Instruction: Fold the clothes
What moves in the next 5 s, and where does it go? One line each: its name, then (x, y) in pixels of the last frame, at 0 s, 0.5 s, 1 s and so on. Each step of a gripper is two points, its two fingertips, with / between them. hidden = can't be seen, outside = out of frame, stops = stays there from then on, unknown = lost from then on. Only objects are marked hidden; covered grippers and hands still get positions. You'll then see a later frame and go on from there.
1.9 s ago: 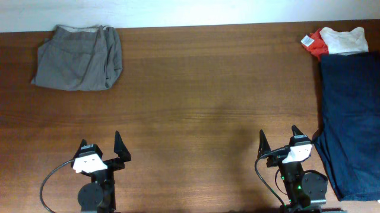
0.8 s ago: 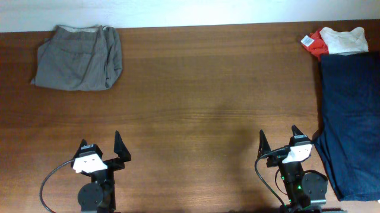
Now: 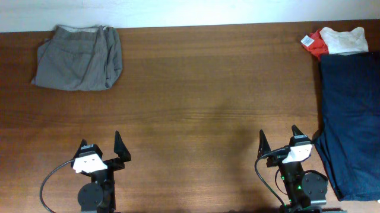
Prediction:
navy blue shorts: (357, 128) (357, 128) (357, 128) (357, 128) (357, 128) (357, 128) (357, 128) (357, 128) (358, 126) (350, 117) (249, 115)
right gripper: (261, 130)/(293, 125) (233, 156)/(246, 141) (246, 177)/(252, 144) (285, 109)/(291, 85) (314, 58)/(319, 38) (308, 74)/(310, 53) (308, 85)/(306, 62) (313, 84)/(311, 63) (332, 73)/(331, 62) (330, 62)/(330, 56) (211, 85)/(208, 79)

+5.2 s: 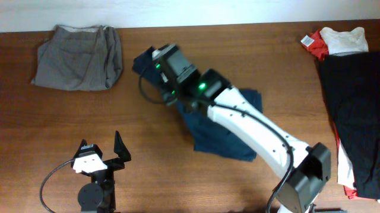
navy blue shorts: (208, 115) (203, 131) (197, 133) (197, 133) (197, 133) (198, 133) (202, 130) (205, 128) stops
left gripper: (83, 140)/(117, 131) (83, 140)/(117, 131) (83, 140)/(117, 131) (83, 140)/(117, 131) (83, 140)/(117, 131) (83, 140)/(117, 131) (83, 140)/(117, 131) (83, 140)/(117, 131) (83, 140)/(117, 131) (88, 139)/(121, 133) (110, 133)/(141, 141)
right gripper: (163, 95)/(159, 89) (180, 118)/(172, 100) (256, 104)/(254, 79) (253, 101)/(253, 81) (250, 107)/(250, 92) (249, 110)/(248, 100) (252, 104)/(251, 96) (259, 96)/(260, 87) (291, 82)/(296, 62) (342, 94)/(354, 72) (340, 95)/(353, 72)

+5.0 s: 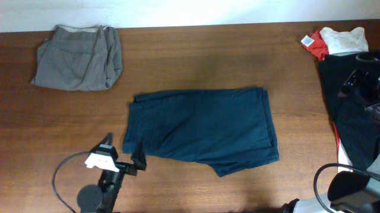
navy blue shorts: (205, 128) (205, 128) (205, 128) (205, 128) (205, 128) (194, 125) (175, 121) (155, 118) (158, 119) (167, 121) (171, 122)
left gripper: (110, 133)/(141, 141) (110, 122)/(144, 133) (135, 91)/(135, 114) (138, 103)/(139, 119) (140, 115)/(143, 124) (131, 113)/(133, 119) (113, 102)/(113, 106) (107, 91)/(107, 95) (136, 93)/(135, 97) (173, 97)/(170, 101) (188, 97)/(183, 100)

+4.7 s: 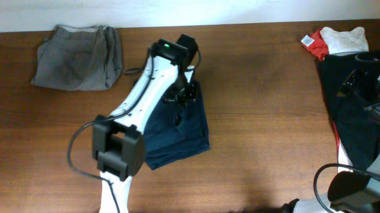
navy blue shorts: (171, 122) (171, 122) (172, 122) (172, 122) (172, 122) (172, 122) (172, 122) (172, 122) (170, 121) (148, 90) (110, 60)
left gripper: (188, 99)/(184, 102) (189, 96)/(183, 99) (195, 102)/(186, 106) (215, 134)/(204, 142) (208, 110)/(198, 121) (135, 79)/(120, 92) (128, 108)/(103, 120) (140, 117)/(121, 127) (147, 115)/(136, 122) (127, 81)/(126, 85) (109, 58)/(108, 63)

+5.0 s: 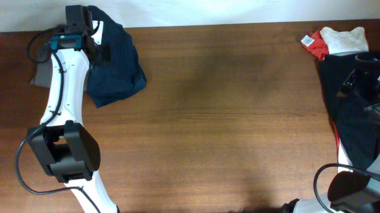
navy blue shorts: (110, 60) (101, 51) (94, 43) (76, 41) (75, 48) (74, 55) (75, 60) (77, 62) stops
left gripper: (109, 58)/(108, 63) (101, 52)/(100, 57) (97, 43)/(97, 48) (69, 43)/(69, 48) (85, 53)/(83, 59) (101, 64)/(98, 70) (110, 71)/(104, 76) (105, 73)/(96, 79) (74, 71)/(68, 80) (69, 80)/(56, 91) (85, 98)/(72, 108)

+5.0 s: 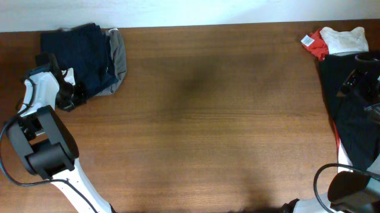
left gripper: (85, 98)/(72, 108) (87, 95)/(75, 106) (87, 92)/(77, 101) (94, 96)/(77, 107) (99, 101)/(79, 117) (86, 108)/(91, 129) (86, 154)/(123, 171) (91, 158)/(132, 171) (115, 143)/(150, 162) (115, 133)/(148, 146) (98, 134)/(133, 135)

